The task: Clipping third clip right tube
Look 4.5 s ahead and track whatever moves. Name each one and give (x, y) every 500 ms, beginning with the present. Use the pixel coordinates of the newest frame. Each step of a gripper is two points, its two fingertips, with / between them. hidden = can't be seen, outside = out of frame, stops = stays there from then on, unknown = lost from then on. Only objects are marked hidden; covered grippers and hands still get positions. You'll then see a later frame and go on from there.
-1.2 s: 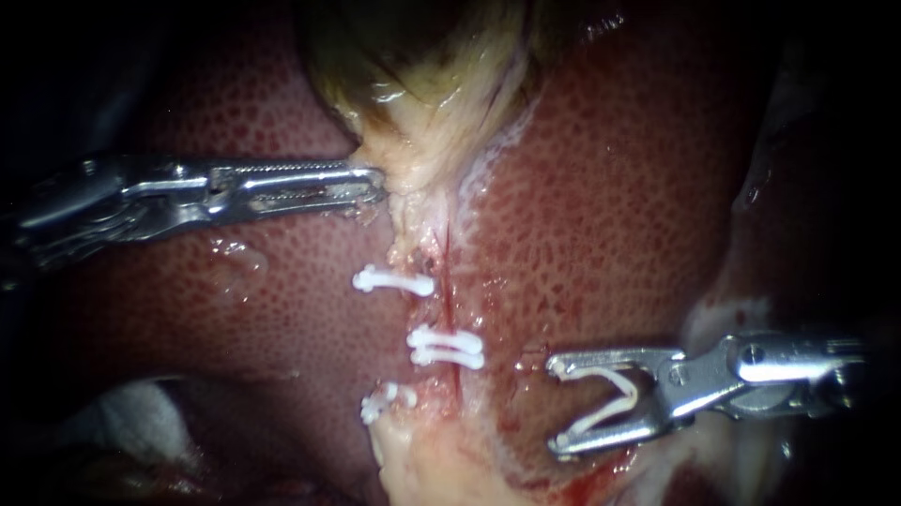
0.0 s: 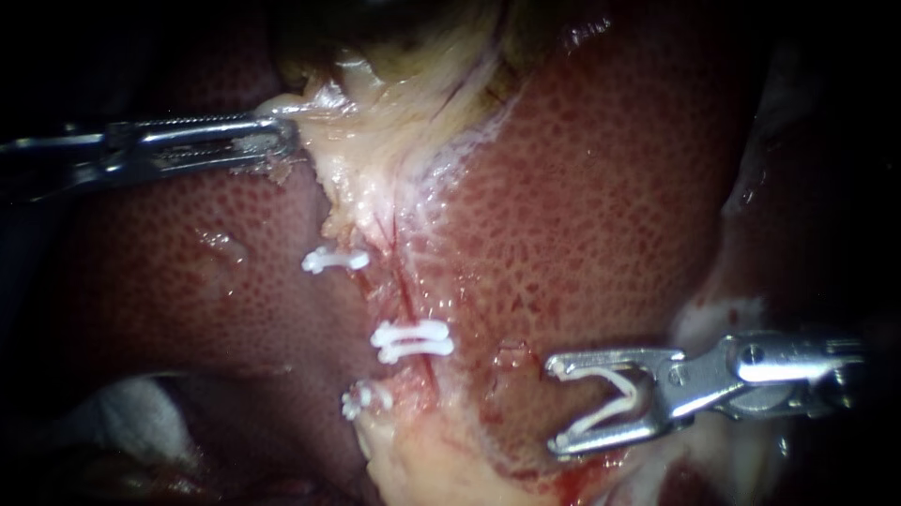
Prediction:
white surgical clip: (602, 401) (559, 367) (516, 333) (461, 291) (431, 291) (416, 308) (403, 307) (393, 306) (387, 303) (386, 298)
right gripper: (548, 364)/(550, 447) (508, 332)/(505, 412) (468, 300)/(460, 377) (419, 260)/(402, 327) (399, 264)/(377, 324) (370, 284)/(364, 345) (357, 286)/(352, 342) (346, 287)/(342, 340) (344, 288)/(338, 331) (341, 290)/(339, 312)

